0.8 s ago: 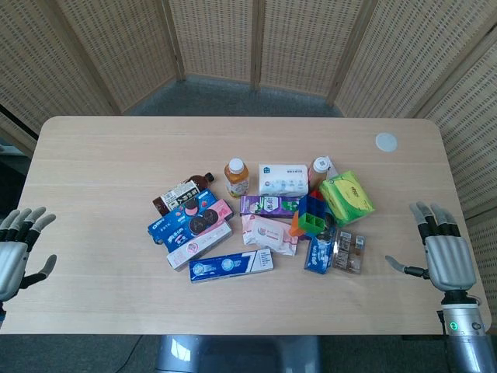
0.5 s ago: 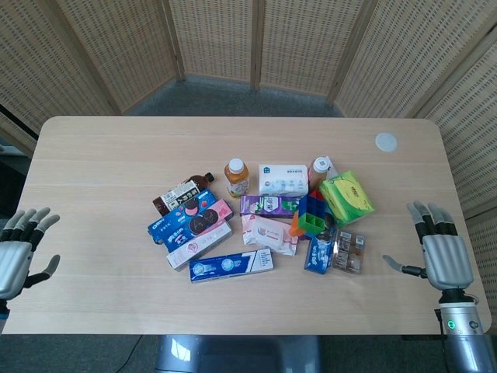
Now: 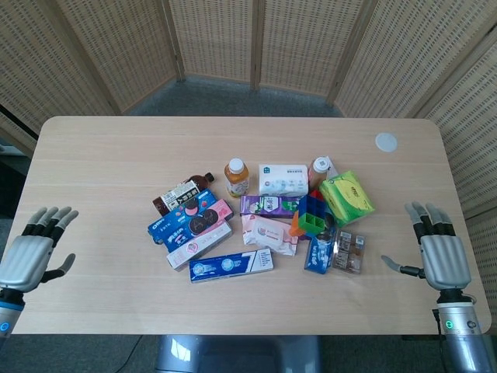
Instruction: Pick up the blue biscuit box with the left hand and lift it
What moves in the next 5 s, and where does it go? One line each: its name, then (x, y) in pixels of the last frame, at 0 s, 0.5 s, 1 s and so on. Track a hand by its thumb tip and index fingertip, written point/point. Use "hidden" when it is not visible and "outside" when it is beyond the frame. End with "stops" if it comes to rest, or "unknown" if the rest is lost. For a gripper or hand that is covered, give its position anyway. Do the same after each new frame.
blue biscuit box: (182, 215) (182, 215) (182, 215) (182, 215) (182, 215) (184, 214) (182, 212) (175, 210) stops
dark brown drink bottle: (182, 194) (182, 194) (182, 194) (182, 194) (182, 194) (182, 192) (179, 188) (175, 181) (171, 175) (172, 177) (175, 182)
left robot hand: (73, 255)/(77, 212) (109, 248)/(116, 206) (134, 235)/(140, 195) (150, 237)/(157, 198) (158, 243)/(165, 206) (162, 242)/(168, 203) (156, 234)/(161, 194) (143, 222)/(144, 183) (145, 219)/(145, 180) (158, 232)/(160, 195) (160, 232)/(158, 201)
right robot hand: (382, 256)/(407, 205) (388, 258)/(414, 206) (395, 259)/(422, 208) (401, 260)/(430, 210) (403, 261)/(433, 211) (404, 262)/(435, 212) (403, 263)/(435, 213) (400, 262)/(432, 212) (400, 261)/(431, 211) (404, 262)/(436, 211) (405, 261)/(439, 211)

